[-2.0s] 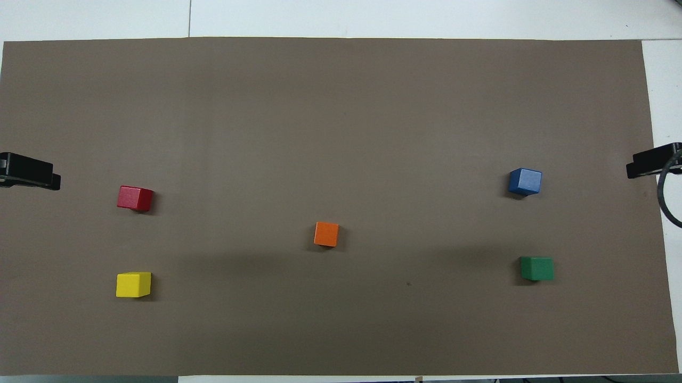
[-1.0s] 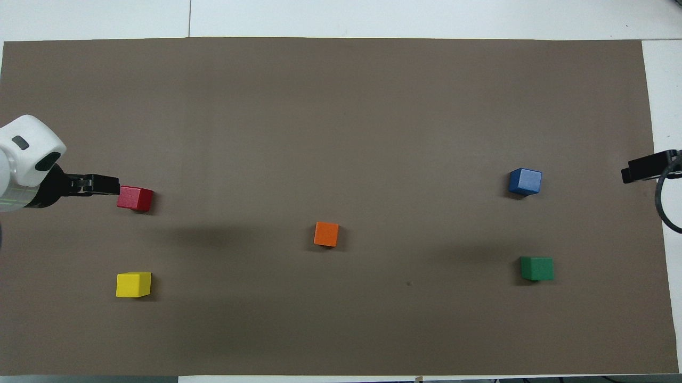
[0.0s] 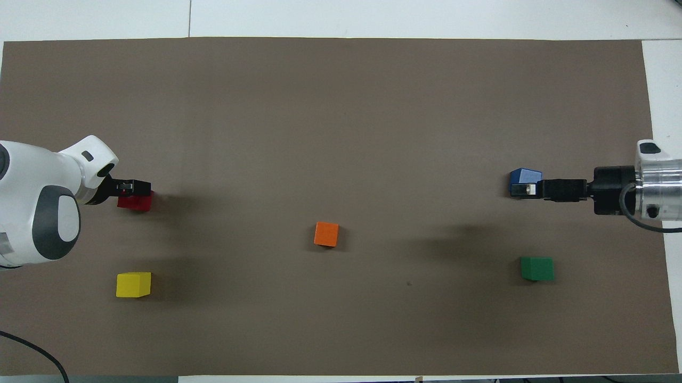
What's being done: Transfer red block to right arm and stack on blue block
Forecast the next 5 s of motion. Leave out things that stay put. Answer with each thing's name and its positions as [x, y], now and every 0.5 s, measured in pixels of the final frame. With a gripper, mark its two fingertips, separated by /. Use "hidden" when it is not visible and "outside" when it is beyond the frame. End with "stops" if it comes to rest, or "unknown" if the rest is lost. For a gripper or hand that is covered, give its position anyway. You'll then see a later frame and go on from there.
red block: [135, 198] [135, 198] [140, 193] [145, 188] [222, 206] [284, 224] [311, 239] [324, 249] [325, 252] [325, 252] [324, 244]
robot's left gripper: [145, 189]/[106, 190] [147, 197]/[118, 198] [157, 185]/[134, 194] [178, 172]/[163, 199] [257, 195]/[253, 228] [292, 214]/[295, 245] [309, 221]/[313, 253] [325, 235]/[329, 267] [324, 237]/[328, 268] [325, 237]/[329, 268] [318, 231]/[322, 288]
robot's right gripper: [520, 193]/[511, 190] [468, 214]/[477, 213] [410, 232]/[441, 229] [364, 243]/[406, 238] [340, 256]/[384, 248] [325, 255]/[366, 245] [316, 253]/[356, 243] [302, 254]/[341, 245] [303, 252]/[334, 245] [305, 252]/[329, 246] [301, 247]/[325, 241]

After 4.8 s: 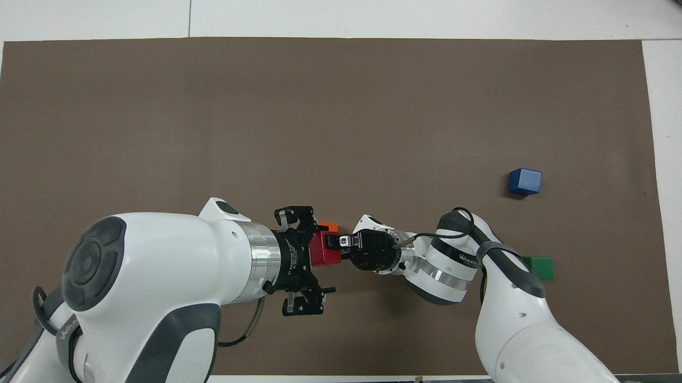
red block: [325, 248] [321, 238] [347, 219] [388, 205] [445, 202] [504, 204] [537, 197] [552, 182] [537, 168] [532, 172] [532, 172]
robot's left gripper: [324, 231]/[330, 283] [278, 234]/[272, 293] [161, 203]/[140, 253] [124, 203]/[82, 229] [98, 189]/[47, 202] [90, 166]/[36, 176] [114, 175]/[62, 183] [104, 163]/[51, 172] [100, 162]/[46, 170] stops
robot's right gripper: [302, 247]/[326, 241] [302, 234]/[321, 229] [326, 218]/[340, 211] [369, 205]/[373, 195] [432, 201]/[428, 190] [492, 204]/[474, 198] [556, 192]/[528, 192] [556, 168]/[528, 166] [546, 165]/[521, 163] stops

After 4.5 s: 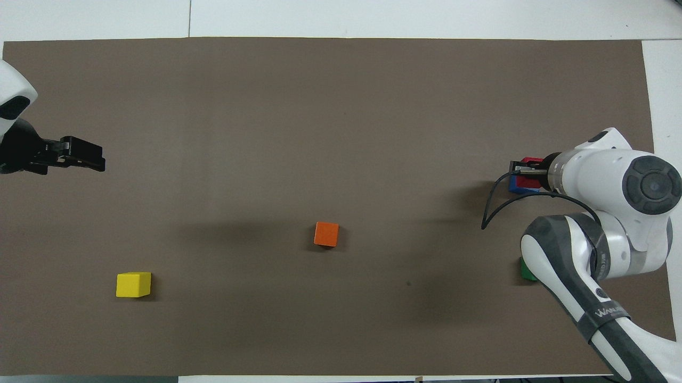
robot's right gripper: [539, 170]/[515, 167] [542, 167]/[519, 165] [541, 166]/[519, 163] [541, 167]/[519, 163] [542, 169]/[517, 164] [551, 170]/[512, 162] [575, 163]/[532, 153] [626, 158]/[572, 150] [654, 159]/[595, 156] [680, 169]/[617, 170] outside/[634, 180]

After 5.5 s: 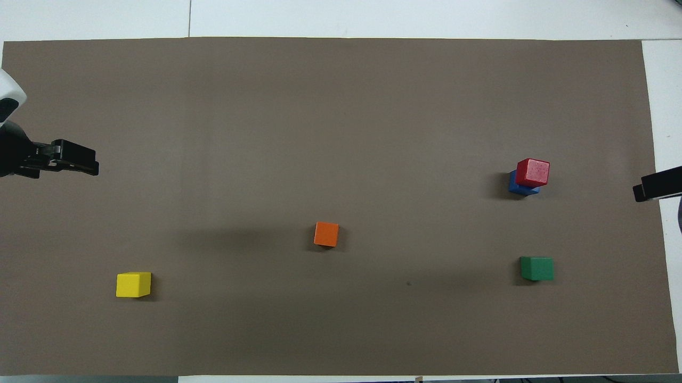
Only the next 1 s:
robot's right gripper: outside/[642, 193] outside/[641, 186] outside/[635, 180]

